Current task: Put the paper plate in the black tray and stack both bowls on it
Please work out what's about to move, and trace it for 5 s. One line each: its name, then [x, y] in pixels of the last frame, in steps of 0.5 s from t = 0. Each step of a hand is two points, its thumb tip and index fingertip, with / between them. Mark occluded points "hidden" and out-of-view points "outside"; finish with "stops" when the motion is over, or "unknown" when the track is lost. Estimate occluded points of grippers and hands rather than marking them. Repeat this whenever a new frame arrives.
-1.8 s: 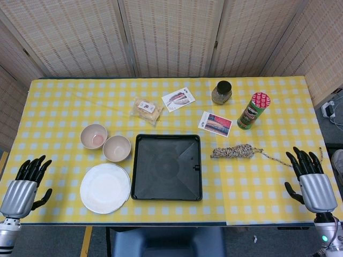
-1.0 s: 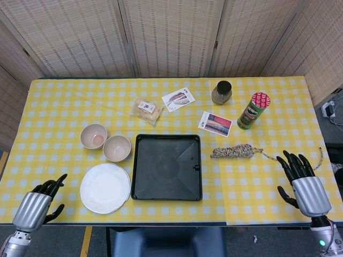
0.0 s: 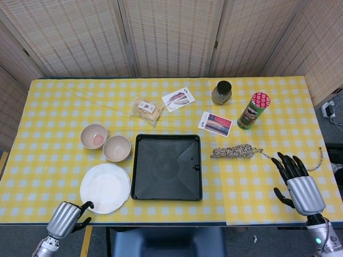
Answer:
white paper plate: [105, 188] [105, 188] [105, 188] [106, 187] [107, 186] [106, 185] [100, 183] [84, 173] [106, 170] [136, 169] [160, 172]
left robot hand: [91, 218]/[93, 207] [94, 216]/[95, 208] [94, 213]/[95, 206] [96, 211]/[97, 205] [97, 209]/[98, 205] [98, 207]/[98, 204] [91, 205]/[92, 203] [79, 201]/[78, 198] [97, 196]/[98, 193] [125, 193]/[126, 190] [149, 194]/[149, 191]
right robot hand: [275, 188]/[272, 158] [275, 188]/[273, 158] [276, 188]/[273, 157] [275, 188]/[271, 158] [273, 188]/[270, 158] [273, 188]/[269, 159] [272, 190]/[268, 160] [271, 190]/[267, 161] [272, 190]/[268, 160] [278, 189]/[276, 158] [295, 192]/[299, 160]

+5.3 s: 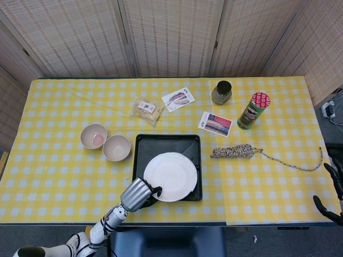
white paper plate: [170, 177] [168, 168] stops
plain beige bowl: [117, 148] [117, 148] [117, 148] [117, 148] [117, 148] [117, 148] [118, 148] [123, 147] [135, 150] [152, 157] [167, 164]
left robot hand: [158, 199]/[159, 195] [156, 190]/[158, 186] [158, 186]/[162, 177] [151, 191]/[164, 164] [131, 180]/[140, 161] [117, 166]/[119, 157] [118, 164]/[120, 158] [120, 161]/[119, 159] [130, 165]/[130, 163] [145, 171]/[146, 169] [158, 178]/[160, 174]
right robot hand: [315, 197]/[324, 164] [318, 197]/[329, 164] [317, 195]/[327, 163] [311, 194]/[319, 162] [303, 194]/[308, 161] [298, 193]/[302, 160] [299, 192]/[303, 159] [299, 191]/[303, 159] [298, 193]/[301, 161] [298, 196]/[302, 164] [305, 199]/[310, 166]

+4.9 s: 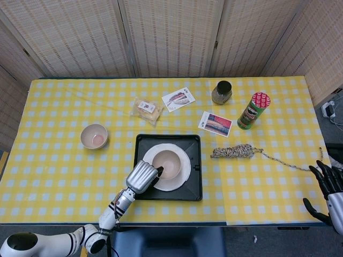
beige bowl with pink bottom: [94, 137] [94, 137] [94, 137] [94, 137] [94, 137] [94, 137] [94, 137] [97, 137] [104, 135] [126, 149] [144, 155]
left robot hand: [158, 178]/[160, 174] [158, 178]/[163, 172] [138, 167]/[146, 152] [110, 157]/[113, 146] [91, 152]/[92, 142] [88, 151]/[89, 142] [90, 151]/[90, 146] [94, 150]/[93, 148] [100, 149]/[100, 147] [119, 165]/[120, 162] [136, 170]/[137, 167]
right robot hand: [304, 199]/[309, 167] [305, 198]/[311, 165] [300, 197]/[304, 165] [283, 194]/[282, 163] [272, 190]/[268, 159] [272, 187]/[269, 157] [277, 184]/[275, 154] [278, 186]/[277, 155] [279, 187]/[278, 157] [281, 190]/[280, 158] [289, 191]/[290, 160]

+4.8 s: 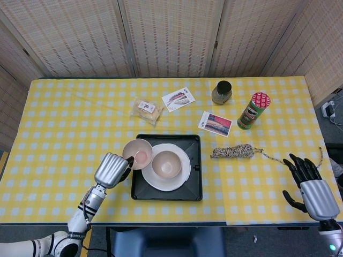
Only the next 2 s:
beige bowl with pink bottom: [138, 154] [153, 156] [166, 163] stops
left robot hand: [130, 169]/[131, 166] [145, 171]/[146, 168] [156, 176]/[159, 171] [157, 175]/[160, 169] [140, 170]/[148, 152]
right robot hand: [284, 191]/[284, 160] [296, 192]/[299, 160] [315, 198]/[324, 165] [317, 200]/[326, 167] [309, 198]/[316, 165]

